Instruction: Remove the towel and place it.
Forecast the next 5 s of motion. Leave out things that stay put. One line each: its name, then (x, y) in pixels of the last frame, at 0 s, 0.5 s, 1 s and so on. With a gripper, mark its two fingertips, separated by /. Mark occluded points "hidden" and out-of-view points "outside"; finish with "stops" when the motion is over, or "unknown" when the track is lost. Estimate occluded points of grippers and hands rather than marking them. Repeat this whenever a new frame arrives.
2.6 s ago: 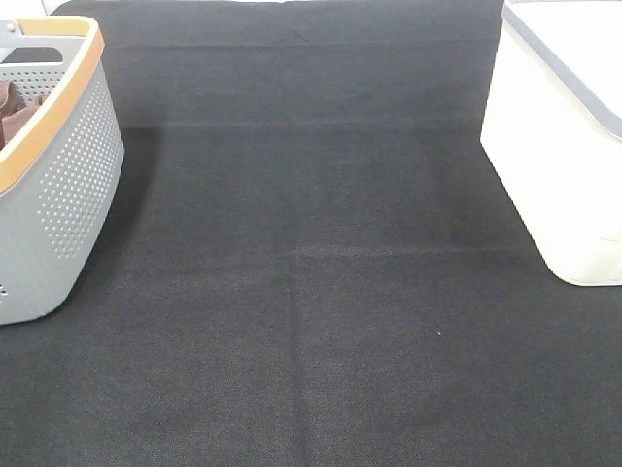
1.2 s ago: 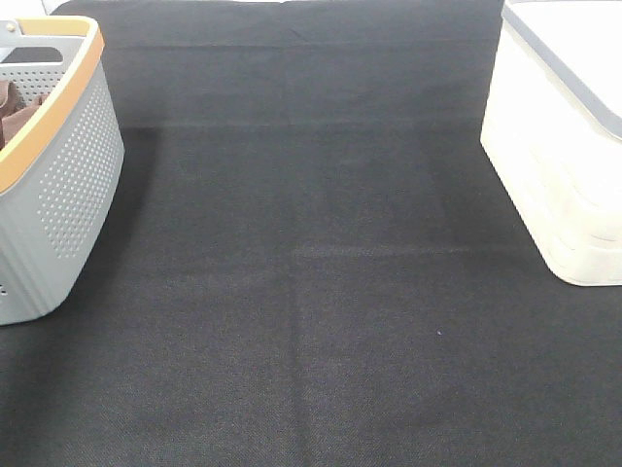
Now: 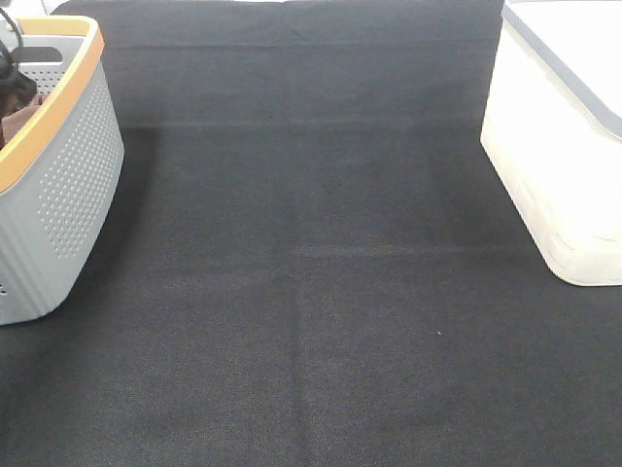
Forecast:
brown towel: (16, 115) (16, 115) (16, 115) (15, 115) (15, 114) (16, 101) (23, 68) (65, 63) (151, 70) (290, 135) (294, 144)
left gripper: (0, 131)/(8, 126) (0, 138)/(7, 135) (0, 145)/(6, 143) (0, 151)/(6, 151) outside outside outside outside outside outside outside

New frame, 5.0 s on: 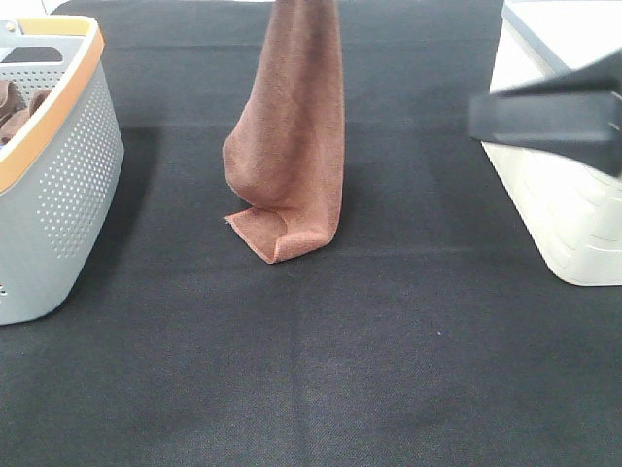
brown towel: (294, 144) (296, 140) (291, 125) (303, 106) (299, 102) (289, 102) (287, 99) (283, 97) (301, 97) (356, 93) (368, 101)
right gripper: (471, 103)/(471, 130) (319, 126)/(325, 154) (220, 132)/(229, 178) (217, 84)/(232, 141) (224, 65)/(237, 125) (210, 69)/(224, 129) (179, 100)/(195, 161) (86, 104)/(117, 166) (97, 86)/(119, 143) (188, 72)/(201, 125) (208, 79)/(221, 133)

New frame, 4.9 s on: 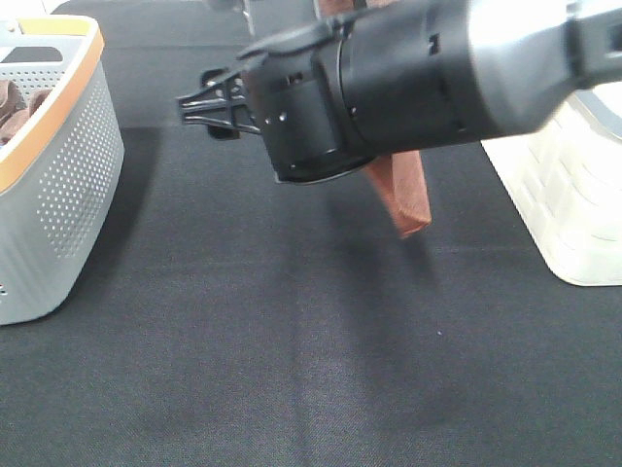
brown towel: (374, 102) (329, 93) (216, 107) (230, 107) (238, 107) (233, 108) (233, 109) (225, 106) (209, 106) (211, 107) (223, 119)
right gripper: (211, 79)/(224, 132) (190, 83)/(204, 141) (198, 82)/(211, 137) (218, 81)/(228, 133) (231, 83)/(240, 132) (231, 83)/(244, 133) (232, 83)/(249, 134) (231, 81)/(251, 132) (225, 82)/(249, 128) (225, 86)/(244, 123) (212, 84)/(227, 109)

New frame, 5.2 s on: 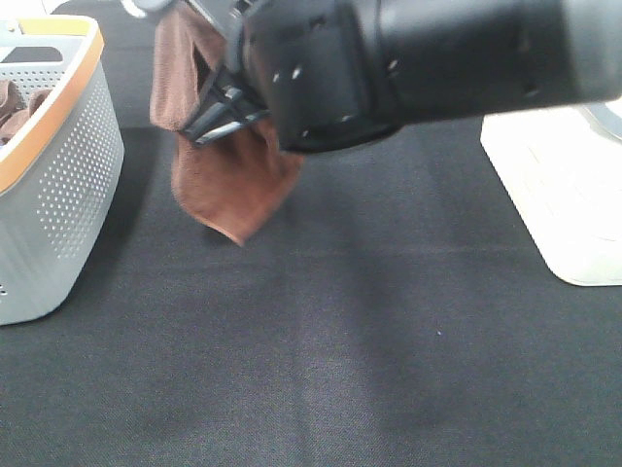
brown towel: (227, 125) (215, 118) (190, 134) (165, 167) (206, 162) (264, 147) (321, 128) (323, 86) (304, 76) (302, 101) (302, 141)
right gripper: (206, 83)/(219, 102) (152, 129)/(162, 143) (105, 181)/(115, 195) (76, 233)/(86, 247) (194, 207)/(204, 217) (349, 161)/(358, 167) (435, 54)/(445, 55) outside outside (390, 55)/(398, 57) (400, 132)/(409, 134)

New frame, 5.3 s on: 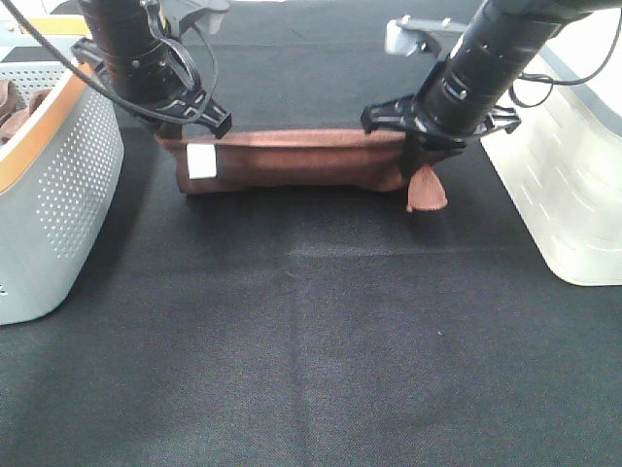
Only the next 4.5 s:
brown towel: (301, 162) (303, 184) (300, 214) (297, 238) (292, 263) (290, 270) stops
left gripper: (165, 139)/(173, 141) (155, 180)/(164, 182) (147, 247)/(156, 249) (133, 282)/(144, 283) (105, 292)/(153, 312) (99, 267)/(163, 287) (47, 132)/(107, 148) outside outside outside
right gripper: (405, 173)/(414, 175) (411, 208)/(420, 208) (417, 242)/(426, 241) (434, 282)/(452, 275) (436, 301)/(483, 290) (438, 299)/(495, 288) (460, 214)/(523, 205) outside outside outside

